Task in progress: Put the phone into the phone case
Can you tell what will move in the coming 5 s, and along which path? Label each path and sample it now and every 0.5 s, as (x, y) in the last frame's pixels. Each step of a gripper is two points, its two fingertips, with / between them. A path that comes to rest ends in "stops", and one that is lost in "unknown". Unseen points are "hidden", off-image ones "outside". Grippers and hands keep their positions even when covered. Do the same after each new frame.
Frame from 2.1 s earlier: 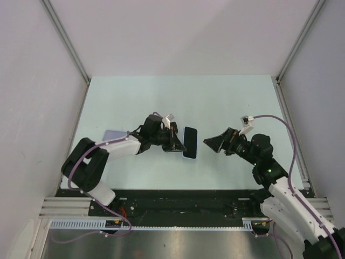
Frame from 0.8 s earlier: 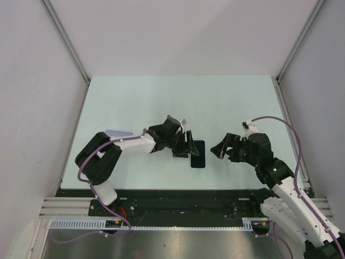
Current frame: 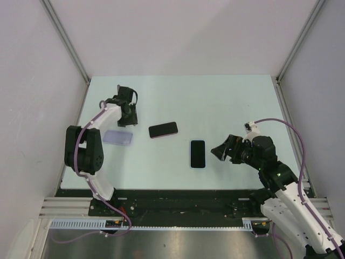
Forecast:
lilac phone case: (118, 138) (118, 138) (118, 139) (129, 151) (150, 164) (164, 161) (168, 160) stops
robot's left gripper: (126, 126)/(134, 125) (128, 132)/(135, 132) (131, 136)/(134, 136) (144, 147)/(144, 147) (164, 153)/(164, 153) (177, 150)/(177, 150) (172, 140)/(185, 136) (154, 121)/(165, 132) (157, 121)/(162, 135) (161, 121)/(164, 135) (161, 124)/(164, 137)

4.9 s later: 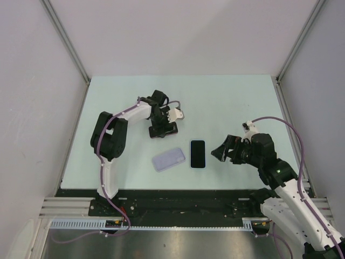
black phone with pink edge: (163, 129) (163, 129) (163, 129) (163, 129) (163, 129) (163, 129) (163, 131) (159, 136) (161, 144) (167, 155) (169, 159)
robot's left gripper: (161, 124)/(164, 137) (162, 125)/(165, 136) (161, 130)/(164, 138) (160, 120)/(165, 134) (160, 121)/(165, 135) (162, 124)/(166, 136) (162, 126)/(166, 136) (158, 132)/(162, 142) (160, 136)/(165, 146) (165, 154)/(171, 165) (167, 154)/(173, 165)

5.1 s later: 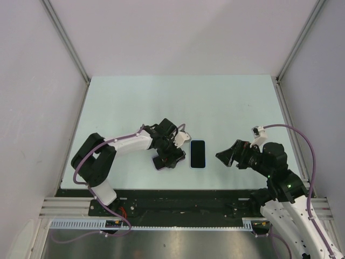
robot's left gripper: (166, 153)/(174, 166) (159, 138)/(170, 152) (160, 144)/(169, 158) (163, 148)/(171, 162) (164, 151)/(172, 165) (163, 151)/(170, 165) (164, 153)/(171, 163) (166, 156)/(177, 165) (165, 155)/(179, 162) (147, 129)/(164, 131) (141, 148)/(155, 147)
robot's right gripper: (217, 154)/(230, 155) (216, 154)/(229, 155) (216, 155)/(229, 155) (216, 155)/(229, 155) (216, 155)/(229, 155) (217, 155)/(230, 156) (216, 155)/(229, 156) (215, 156)/(228, 156) (216, 157)/(227, 156) (206, 157)/(219, 160) (184, 155)/(197, 159)

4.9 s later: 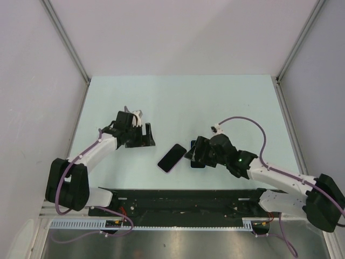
black phone with pink edge: (172, 158) (172, 158) (169, 157) (165, 156) (163, 157) (163, 157) (162, 158) (162, 158) (162, 158) (164, 157) (166, 159)
lilac phone case: (172, 159) (172, 159) (169, 158) (165, 157) (163, 158) (163, 158) (162, 159) (162, 159) (163, 158) (165, 157) (166, 159)
robot's left gripper: (140, 146)/(155, 144) (139, 152)/(154, 149) (134, 149)/(149, 145) (144, 159)/(155, 155) (148, 159)/(157, 155) (154, 158)/(159, 156) (155, 159)/(158, 157) (155, 159)/(158, 157) (156, 159)/(158, 157) (158, 160)/(160, 158) (159, 162)/(161, 160)
robot's right gripper: (185, 156)/(198, 160) (173, 153)/(186, 157) (168, 154)/(182, 157) (160, 147)/(171, 149) (161, 153)/(172, 154) (160, 155)/(171, 156) (160, 156)/(169, 158) (162, 157)/(169, 161) (163, 152)/(169, 158) (163, 150)/(167, 155) (163, 153)/(166, 158)

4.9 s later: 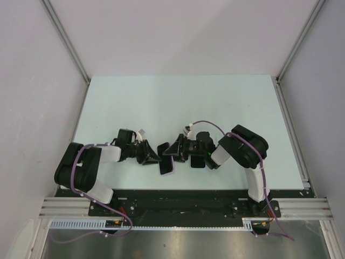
black phone with pink edge: (166, 159) (166, 159) (167, 159) (168, 152) (173, 138) (172, 141) (174, 149) (175, 153) (176, 157) (176, 162) (177, 161)
lilac phone case: (166, 159) (166, 159) (167, 159) (169, 152) (174, 138) (173, 141) (174, 149) (176, 153) (176, 157) (176, 162) (178, 161)
robot's left gripper: (159, 162)/(161, 160) (159, 163)/(161, 161) (159, 164)/(161, 162) (157, 163)/(162, 159) (159, 140)/(164, 141) (169, 142)/(170, 145) (172, 152)/(172, 153) (173, 156)/(173, 156) (173, 155)/(173, 156) (174, 154)/(174, 154) (175, 151)/(175, 151)
robot's right gripper: (163, 153)/(166, 157) (164, 154)/(167, 157) (167, 156)/(168, 156) (171, 153)/(171, 153) (178, 135)/(178, 135) (176, 138)/(176, 138) (179, 135)/(181, 135) (181, 134)/(181, 134) (180, 138)/(180, 138) (179, 144)/(180, 143) (181, 150)/(181, 150)

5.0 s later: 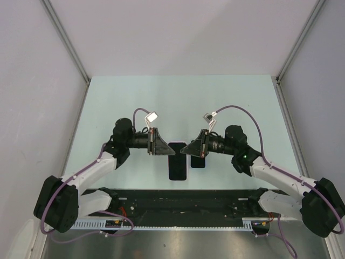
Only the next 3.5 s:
black phone with pink edge: (177, 161) (179, 159) (179, 157) (174, 157) (177, 152) stops
lilac phone case: (178, 161) (179, 159) (180, 157) (174, 157) (177, 152) stops
robot's left gripper: (175, 152)/(175, 152) (175, 149)/(175, 149) (175, 147)/(175, 147) (171, 148)/(171, 148) (174, 143)/(174, 143) (168, 145)/(171, 143) (157, 132)/(170, 131) (152, 127)/(163, 135)
robot's right gripper: (181, 150)/(181, 150) (183, 150)/(183, 150) (182, 146)/(184, 147) (192, 140)/(200, 141) (199, 141)/(209, 143) (202, 142)/(212, 144) (206, 143)/(218, 147) (210, 138)/(222, 140)

